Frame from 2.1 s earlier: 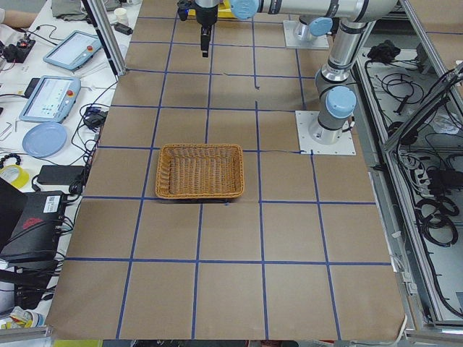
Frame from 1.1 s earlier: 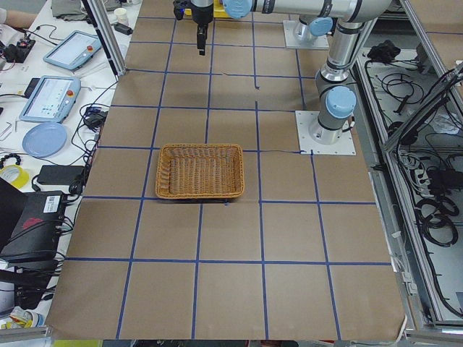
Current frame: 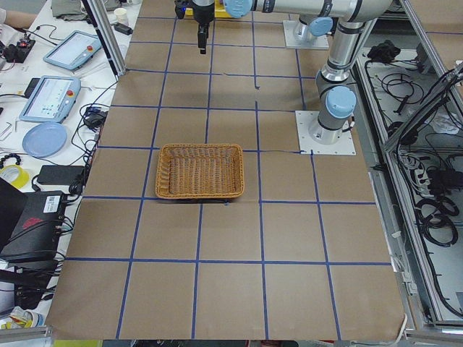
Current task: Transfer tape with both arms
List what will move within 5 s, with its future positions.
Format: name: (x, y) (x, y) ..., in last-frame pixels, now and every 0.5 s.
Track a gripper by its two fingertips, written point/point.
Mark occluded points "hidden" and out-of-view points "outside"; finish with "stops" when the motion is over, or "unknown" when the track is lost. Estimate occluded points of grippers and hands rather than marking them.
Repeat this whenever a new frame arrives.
robot's right gripper: outside outside outside outside outside (235, 1)/outside (234, 0)/outside outside (207, 5)/(206, 3) (208, 33)/(208, 31) (231, 63)/(231, 60)

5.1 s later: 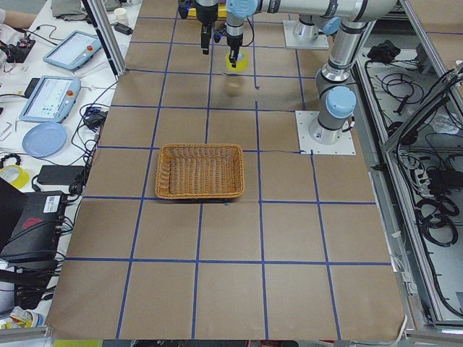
yellow tape roll: (237, 61) (241, 66) (245, 71) (245, 71) (245, 71) (245, 71) (245, 71) (245, 71) (244, 70) (241, 68) (236, 66)
robot's left gripper: (206, 55)/(208, 40) (206, 55)/(208, 40) (206, 55)/(208, 40) (208, 56)/(211, 41) (216, 60)/(218, 45) (221, 62)/(223, 49) (235, 74)/(235, 62) (245, 77)/(243, 65) (242, 79)/(240, 67) (242, 76)/(242, 73) (239, 75)/(239, 72)
robot's right gripper: (234, 67)/(235, 65) (243, 77)/(244, 74) (237, 75)/(241, 67) (222, 53)/(226, 41) (218, 15)/(218, 4) outside stops

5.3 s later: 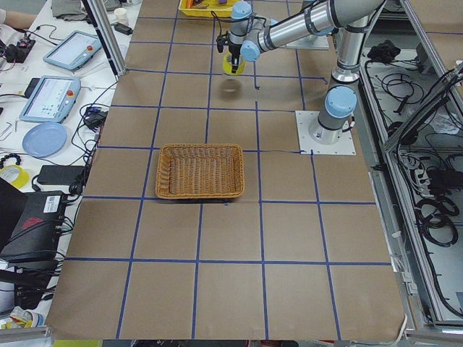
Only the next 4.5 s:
yellow tape roll: (233, 64) (224, 90) (215, 116) (209, 135) (203, 153) (198, 166) stops
robot's left gripper: (234, 73)/(234, 70) (217, 86)/(218, 83) (209, 129)/(211, 125) (197, 159)/(199, 155) (191, 169)/(194, 165) (188, 169)/(196, 156) (185, 128)/(193, 111) (196, 67)/(200, 52) (202, 52)/(206, 37) (212, 53)/(217, 38)

